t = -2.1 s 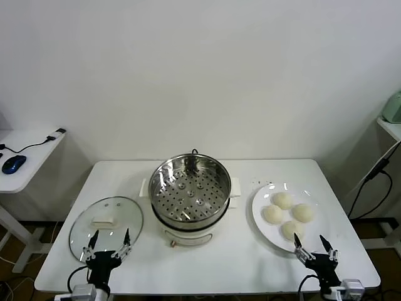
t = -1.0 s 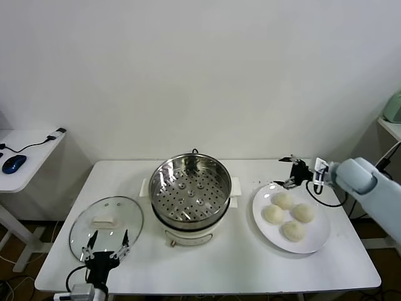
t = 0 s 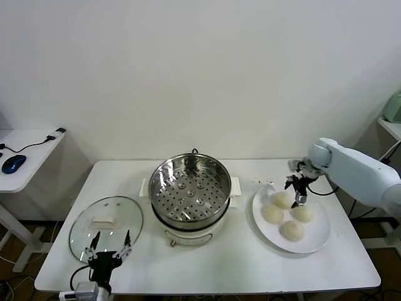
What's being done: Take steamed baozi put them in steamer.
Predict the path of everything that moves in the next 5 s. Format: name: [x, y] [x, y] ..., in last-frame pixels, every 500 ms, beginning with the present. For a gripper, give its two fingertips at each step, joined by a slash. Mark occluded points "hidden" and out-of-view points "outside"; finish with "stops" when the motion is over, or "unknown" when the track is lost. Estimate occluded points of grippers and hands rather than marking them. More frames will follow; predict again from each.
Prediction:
white baozi: [283, 201] [282, 200] [278, 190] [237, 160] [199, 168] [192, 174] stops
robot's left gripper: [100, 232]/[128, 230] [103, 233]/[131, 232] [104, 233]/[132, 232] [107, 232]/[135, 231] [110, 233]/[138, 233] [110, 233]/[138, 233] [110, 232]/[138, 232] [111, 232]/[139, 233] [109, 232]/[137, 232] [107, 235]/[135, 235] [109, 236]/[137, 236]
robot's right gripper: [285, 190]/[291, 209] [283, 192]/[286, 208] [275, 175]/[280, 189] [212, 145]/[226, 158] [188, 167]/[206, 171] [183, 172]/[201, 175] [183, 166]/[205, 171] [237, 143]/[256, 157] [278, 183]/[288, 204] [275, 200]/[280, 221] [273, 203]/[277, 223]

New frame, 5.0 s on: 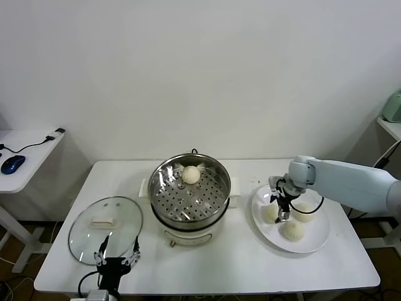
white baozi: [273, 214] [272, 211] [257, 176] [199, 166] [171, 186] [169, 189] [167, 192] stops
robot's right gripper: [273, 203]/[277, 223] [273, 201]/[277, 218] [255, 157]/[259, 174] [193, 163]/[196, 181] [170, 181]/[172, 198] [166, 179]/[169, 201] [220, 163]/[228, 184] [285, 187]/[294, 209] [291, 211]/[298, 234] [291, 218]/[298, 241] [291, 216]/[296, 234]

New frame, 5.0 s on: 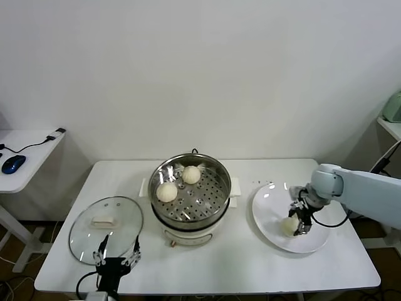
white baozi: [291, 226] [273, 172] [211, 184] [203, 193] [194, 202] [185, 211] stops
white baozi: [303, 213] [303, 213] [303, 213] [303, 213] [303, 213] [303, 213] [303, 213] [303, 213] [303, 213] [278, 195] [254, 178]
robot's right gripper: [291, 216]/[296, 234] [265, 160]/[275, 177] [200, 181]/[221, 192] [180, 205]/[201, 210] [174, 205]/[200, 209] [209, 167]/[233, 178] [287, 166]/[302, 186] [307, 195]/[316, 216] [305, 202]/[311, 222] [304, 205]/[309, 220] [287, 171]/[292, 187]

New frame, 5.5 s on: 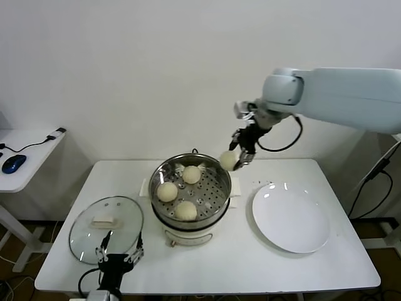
white baozi: [229, 161] [218, 177] [209, 190] stops
robot's left gripper: [111, 231]/[140, 231] [111, 231]/[140, 232] [110, 230]/[139, 230] [110, 229]/[139, 229] [108, 226]/[138, 227] [101, 216]/[131, 216] [91, 215]/[122, 214] [75, 211]/[106, 216] [88, 220]/[102, 230] [93, 216]/[101, 228] [95, 208]/[102, 221]
robot's right gripper: [230, 155]/[235, 172] [214, 176]/[217, 193] [210, 182]/[213, 199] [207, 173]/[212, 194] [207, 118]/[200, 139] [261, 110]/[243, 124] [308, 158]/[286, 164] [309, 213]/[286, 217] [308, 221]/[284, 222] [308, 227]/[284, 228] [308, 231]/[283, 232]

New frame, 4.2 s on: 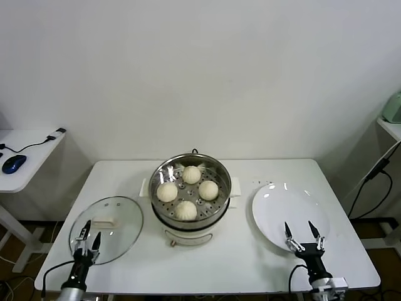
glass lid with white handle: [106, 230] [106, 230] [106, 230] [104, 229] [97, 217] [89, 203] [104, 188] [147, 182] [185, 183] [192, 185] [191, 186]
robot's left gripper: [90, 220]/[101, 232] [93, 213]/[101, 225] [95, 208]/[102, 221] [97, 211]/[100, 217] [91, 209]/[92, 211] [75, 193]/[76, 194] [83, 166]/[84, 168] [138, 163]/[139, 164] [176, 164]/[177, 166] [186, 166]/[186, 168] [183, 167]/[183, 169]
robot's right gripper: [308, 223]/[284, 224] [309, 228]/[284, 229] [307, 231]/[283, 232] [305, 232]/[281, 233] [305, 231]/[281, 233] [306, 232]/[282, 234] [307, 231]/[282, 233] [307, 229]/[281, 231] [309, 230]/[284, 232] stops

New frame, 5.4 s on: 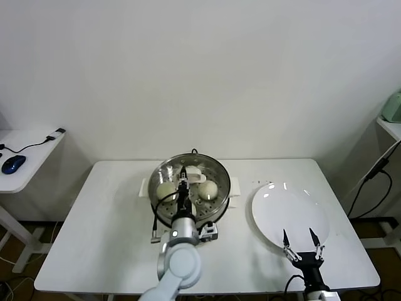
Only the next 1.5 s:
robot's left gripper: [183, 168]/[183, 170] [184, 163]/[187, 175] [177, 160]/[188, 178] [111, 175]/[139, 184]

